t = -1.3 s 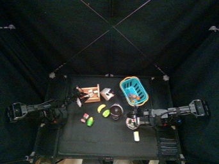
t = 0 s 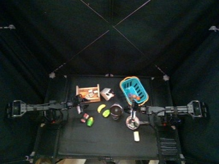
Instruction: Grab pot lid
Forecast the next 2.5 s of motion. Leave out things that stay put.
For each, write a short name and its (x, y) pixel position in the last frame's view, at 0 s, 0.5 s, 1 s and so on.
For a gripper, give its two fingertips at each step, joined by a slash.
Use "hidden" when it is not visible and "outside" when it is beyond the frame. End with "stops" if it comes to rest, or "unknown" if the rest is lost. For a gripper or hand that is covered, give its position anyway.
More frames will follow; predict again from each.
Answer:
right gripper: (124, 109)/(124, 111) (119, 109)/(118, 111) (116, 108)/(115, 112) (115, 108)/(114, 113) stops

